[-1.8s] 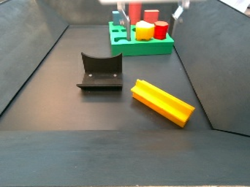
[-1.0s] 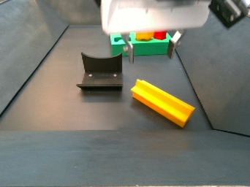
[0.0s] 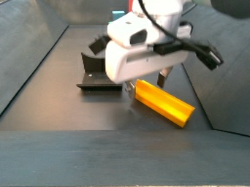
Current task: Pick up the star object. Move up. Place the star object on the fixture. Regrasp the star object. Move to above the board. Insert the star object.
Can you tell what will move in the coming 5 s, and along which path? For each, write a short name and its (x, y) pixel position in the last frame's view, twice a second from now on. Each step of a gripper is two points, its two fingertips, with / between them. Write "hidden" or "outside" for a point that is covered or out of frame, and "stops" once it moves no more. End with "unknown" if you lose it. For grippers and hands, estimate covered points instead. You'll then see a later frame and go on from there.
yellow star peg: (162, 103) (161, 103) (161, 103) (163, 95) (164, 87) (162, 72) (159, 52) (155, 32) (135, 29) (118, 25) (112, 25)
gripper: (133, 97)/(158, 87) (141, 96)/(152, 91) (143, 97)/(153, 92) (141, 94)/(152, 90) (143, 82)/(155, 78) (144, 67)/(157, 63) (147, 48)/(161, 45) (135, 27)/(150, 26) (122, 19)/(138, 20) (110, 18)/(125, 18) (100, 15)/(114, 16)

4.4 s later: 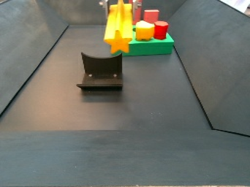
yellow star peg: (119, 25) (113, 25) (108, 24) (104, 24) (105, 24) (105, 38) (103, 51) (102, 56) stops
gripper: (113, 18)/(127, 19) (102, 16)/(116, 17) (94, 14)/(108, 14) (96, 12)/(110, 12) (96, 10)/(110, 10) (97, 22)/(110, 22) (97, 40)/(110, 41) (89, 41)/(116, 42) (85, 20)/(115, 21) outside outside

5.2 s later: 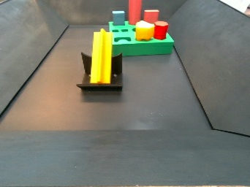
yellow star peg: (102, 57) (102, 57) (102, 57) (102, 57) (102, 57) (102, 57) (102, 57) (102, 57) (98, 49) (89, 27) (94, 14)
gripper: outside outside outside outside outside outside (86, 21)/(116, 17) (88, 42)/(116, 39) (92, 40)/(105, 39) (84, 16)/(98, 15) outside

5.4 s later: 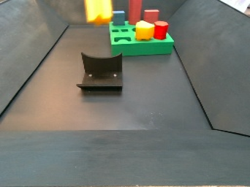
yellow star peg: (98, 4) hidden hidden (147, 0) (149, 1) (150, 3) (153, 6) (156, 9) (154, 9) (153, 10) (154, 16)
gripper: outside outside outside outside outside outside outside outside outside outside (151, 7)/(159, 8)

